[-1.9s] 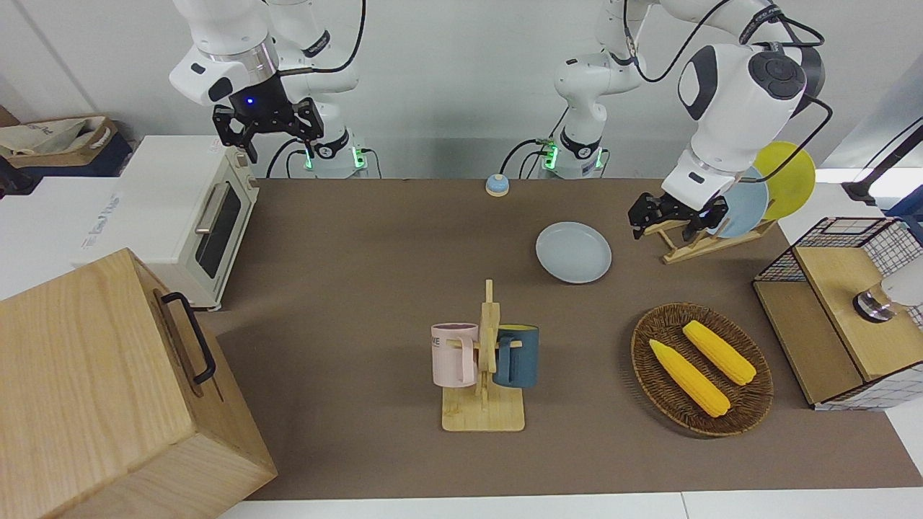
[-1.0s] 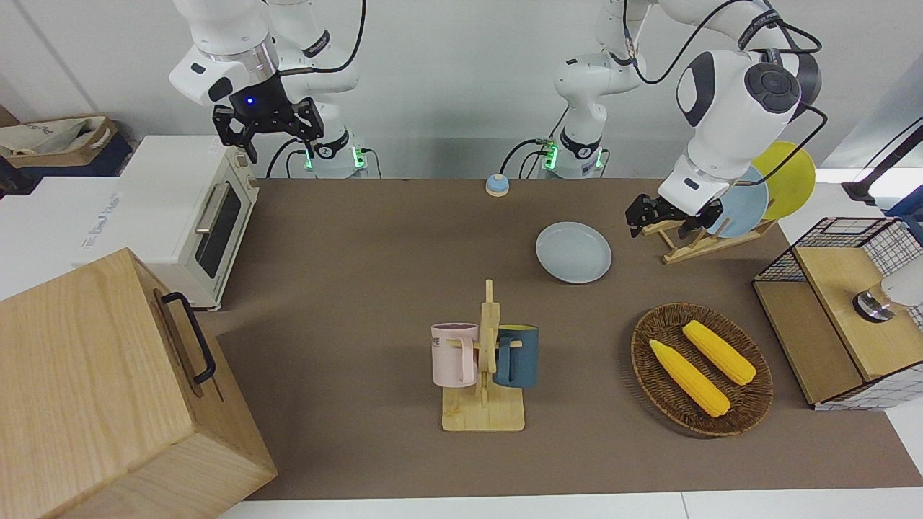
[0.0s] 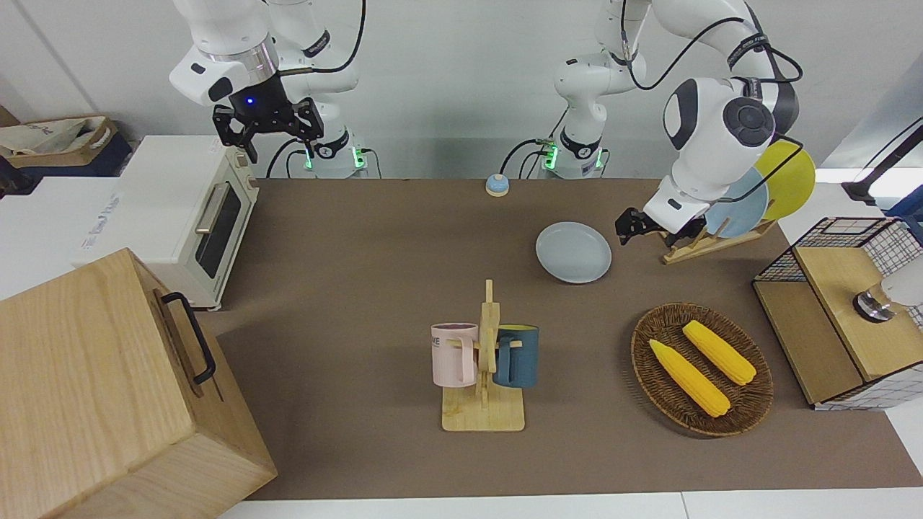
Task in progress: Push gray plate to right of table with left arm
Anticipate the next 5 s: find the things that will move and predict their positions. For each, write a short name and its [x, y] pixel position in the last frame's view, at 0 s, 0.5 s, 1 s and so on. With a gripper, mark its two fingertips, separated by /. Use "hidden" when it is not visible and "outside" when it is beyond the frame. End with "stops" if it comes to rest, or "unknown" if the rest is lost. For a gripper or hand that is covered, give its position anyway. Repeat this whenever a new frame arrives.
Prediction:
gray plate: [573, 252] [573, 252] [573, 252] [573, 252] [573, 252] [573, 252] [573, 256] [573, 259] [558, 260] [531, 258] [504, 256]
robot's left gripper: [623, 241]/[665, 242] [611, 259]/[651, 260] [599, 268]/[636, 271] [595, 262]/[631, 268] [594, 262]/[629, 271] [592, 263]/[625, 272] [601, 269]/[614, 272] [606, 270]/[608, 271] [604, 270]/[605, 271] [578, 268]/[579, 268] [549, 263]/[550, 263]

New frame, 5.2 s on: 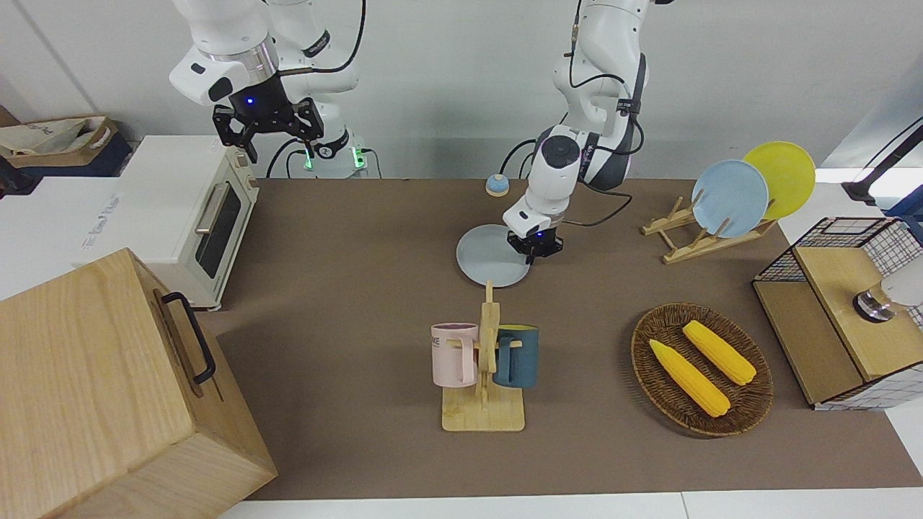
gray plate: [493, 255] [452, 252] [415, 251] [391, 251] stops
robot's left gripper: [528, 260]/[530, 261] [486, 255]/[488, 255] [452, 252]/[453, 252] [427, 251]/[429, 251] [422, 252]/[428, 253] [412, 252]/[444, 254] [416, 254]/[454, 253] [452, 255]/[495, 255] [512, 246]/[557, 248] [580, 233]/[628, 234] [608, 233]/[654, 231]

